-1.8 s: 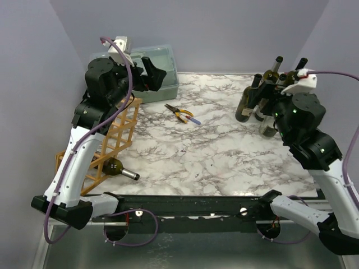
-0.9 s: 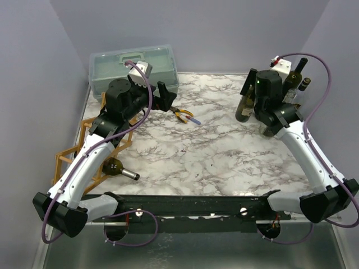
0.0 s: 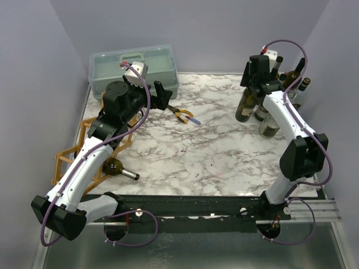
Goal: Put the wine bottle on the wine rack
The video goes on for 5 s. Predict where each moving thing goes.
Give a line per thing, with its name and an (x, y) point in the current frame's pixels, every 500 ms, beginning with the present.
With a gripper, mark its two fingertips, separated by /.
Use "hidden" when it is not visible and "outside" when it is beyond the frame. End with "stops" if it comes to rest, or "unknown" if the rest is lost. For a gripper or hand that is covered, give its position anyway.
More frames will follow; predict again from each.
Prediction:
green wine bottle with black cap and white label: (248, 100) (248, 100) (246, 100) (228, 118) (211, 130) (202, 126) (202, 123) (201, 122) (192, 125) (185, 136) (184, 143)
robot's left gripper: (151, 85)/(171, 91) (152, 86)/(172, 92) (154, 87)/(173, 93) (160, 95)/(179, 100) (182, 107)/(199, 116) (189, 116)/(206, 130) (189, 117)/(205, 131) (191, 119)/(201, 131) (176, 121)/(185, 135) (175, 130)/(178, 146) (178, 135)/(178, 152)
robot's right gripper: (249, 81)/(265, 85) (250, 85)/(261, 87) (249, 84)/(255, 85) (238, 96)/(244, 97) (218, 113)/(221, 115) (215, 106)/(217, 108) (215, 104)/(216, 107) (214, 104)/(216, 106) (213, 105)/(222, 110) (220, 121)/(234, 121) (207, 145)/(219, 141)

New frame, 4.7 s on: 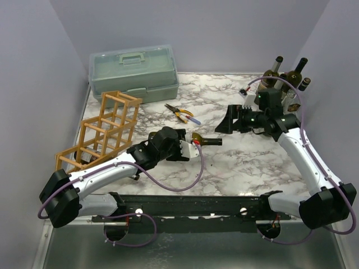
green wine bottle with black cap and white label: (183, 140) (185, 145) (185, 147) (189, 147) (190, 146) (176, 147) (159, 145) (151, 146) (143, 141) (135, 137) (128, 136)
robot's left gripper: (177, 132)/(179, 148) (178, 137)/(178, 154) (178, 139)/(177, 156) (177, 141)/(175, 159) (179, 128)/(183, 150) (146, 88)/(169, 101) (126, 86)/(152, 91) (126, 87)/(152, 92) stops
robot's right gripper: (216, 130)/(229, 128) (203, 151)/(214, 146) (197, 163)/(205, 158) (197, 167)/(200, 164) (203, 164)/(206, 162) (192, 165)/(195, 162) (173, 162)/(175, 159) (168, 164)/(170, 161) (160, 159)/(162, 156) (151, 153)/(153, 151) (144, 150)/(147, 147)

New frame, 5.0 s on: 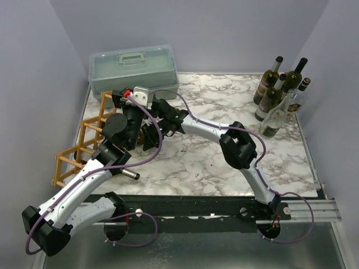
green wine bottle with black cap and white label: (128, 136) hidden hidden hidden (119, 133) stops
robot's left gripper: (128, 87)/(154, 93) (128, 87)/(154, 93) (129, 87)/(155, 94) (127, 88)/(153, 93) (125, 88)/(151, 92) (130, 89)/(155, 94) (132, 89)/(157, 95) (134, 89)/(158, 96) (139, 91)/(163, 98) stops
robot's right gripper: (144, 150)/(146, 147) (138, 148)/(140, 146) (131, 147)/(137, 141) (156, 145)/(166, 136) (217, 110)/(232, 109) (257, 79)/(276, 87) (267, 61)/(289, 71) (275, 67)/(294, 75) (279, 70)/(293, 75) (276, 76)/(284, 79) (271, 77)/(277, 78)

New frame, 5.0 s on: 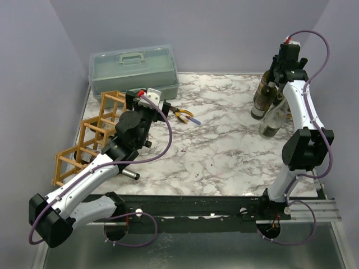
green wine bottle with silver cap and brown label: (265, 98) (223, 106) (208, 119) (200, 121) (194, 122) (185, 128) (179, 140) (180, 141) (181, 142) (183, 143) (190, 137)
blue-handled screwdriver: (191, 119) (191, 119) hidden hidden hidden hidden (183, 124) (183, 124) (183, 124) (183, 124) hidden
robot's left gripper: (141, 92)/(165, 99) (156, 96)/(177, 106) (182, 109)/(198, 123) (187, 116)/(201, 131) (187, 119)/(195, 131) (179, 122)/(185, 136) (177, 132)/(177, 147) (178, 132)/(178, 147) (180, 133)/(179, 148) (181, 134)/(181, 151) (183, 117)/(192, 140)
robot's right gripper: (270, 76)/(276, 78) (227, 89)/(232, 90) (216, 105)/(219, 106) (212, 104)/(215, 106) (212, 106)/(214, 108) (210, 110)/(218, 113) (199, 135)/(208, 133) (197, 150)/(205, 147) (196, 154)/(202, 151) (198, 154)/(201, 153) (203, 149)/(207, 147)

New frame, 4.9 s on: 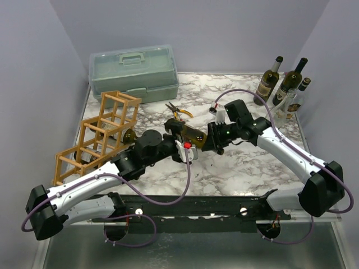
green wine bottle with silver cap and brown label: (192, 136) (177, 141) (149, 157) (143, 154) (137, 149) (124, 144) (116, 141) (108, 139) (105, 139) stops
robot's left gripper: (185, 123)/(191, 146) (147, 89)/(169, 105) (115, 86)/(143, 91) (115, 87)/(142, 92) (115, 87)/(142, 93) (117, 88)/(144, 94) (118, 88)/(144, 94) (118, 89)/(145, 94) (118, 88)/(145, 94) (118, 88)/(144, 94) (123, 89)/(149, 94)
robot's right gripper: (203, 149)/(207, 148) (191, 154)/(193, 152) (167, 168)/(170, 166) (159, 164)/(162, 162) (154, 162)/(156, 160) (141, 156)/(143, 155) (131, 153)/(134, 152) (124, 150)/(127, 149) (122, 150)/(125, 149) (122, 150)/(127, 147) (136, 141)/(142, 137)

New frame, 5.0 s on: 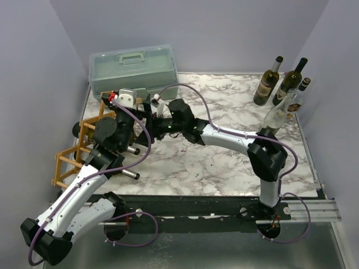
green wine bottle with brown and gold label: (268, 82) (268, 82) (268, 82) (268, 82) (268, 82) (268, 82) (265, 82) (254, 86) (204, 115) (194, 109) (191, 110)
robot's left gripper: (123, 89)/(149, 94) (130, 89)/(154, 95) (131, 89)/(155, 95) (133, 90)/(157, 96) (133, 90)/(157, 96) (134, 90)/(158, 96) (134, 90)/(158, 96) (134, 90)/(158, 96) (147, 93)/(169, 101) (176, 102)/(193, 115) (179, 106)/(194, 120)
robot's right gripper: (136, 141)/(143, 137) (182, 118)/(191, 118) (233, 74)/(249, 79) (270, 74)/(291, 83) (270, 57)/(291, 65) (269, 60)/(285, 64) (268, 65)/(274, 66) (259, 71)/(264, 72) (214, 95)/(218, 96) (211, 90)/(213, 92) (208, 89)/(210, 91)

